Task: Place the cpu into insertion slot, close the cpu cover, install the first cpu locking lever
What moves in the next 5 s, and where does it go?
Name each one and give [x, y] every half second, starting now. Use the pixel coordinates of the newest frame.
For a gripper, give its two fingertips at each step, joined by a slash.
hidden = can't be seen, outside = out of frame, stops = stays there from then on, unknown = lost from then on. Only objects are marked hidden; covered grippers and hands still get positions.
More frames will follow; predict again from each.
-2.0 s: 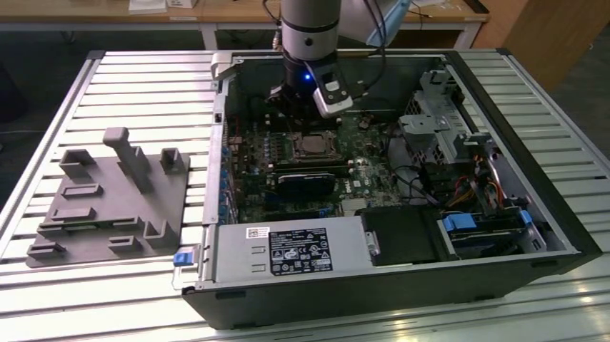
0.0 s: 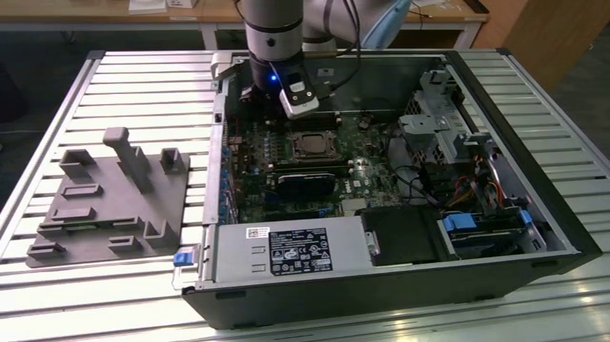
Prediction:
gripper: [284, 138]/[284, 138] [283, 136]/[282, 136] [282, 134]/[282, 134] [283, 132]/[282, 132] [282, 131]/[281, 131] [280, 130]/[280, 130] [280, 126]/[279, 126] [279, 122]/[278, 122] stops

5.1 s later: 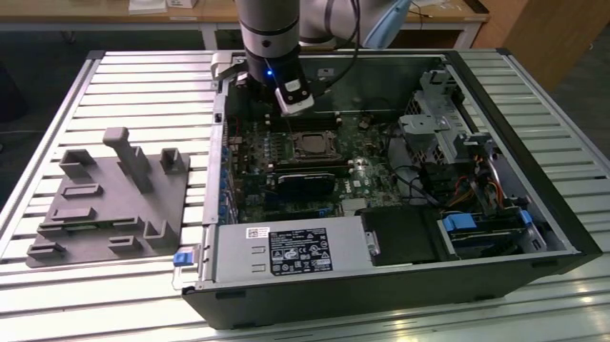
metal CPU locking lever: [289, 118] [297, 121] [305, 123] [308, 124] stops
gripper: [280, 118]/[279, 118] [288, 117]/[288, 117] [298, 117]/[297, 117] [305, 117]/[305, 116] [308, 118]/[307, 118] [309, 120]/[309, 120] [313, 120]/[313, 120] [317, 120]/[317, 120] stops

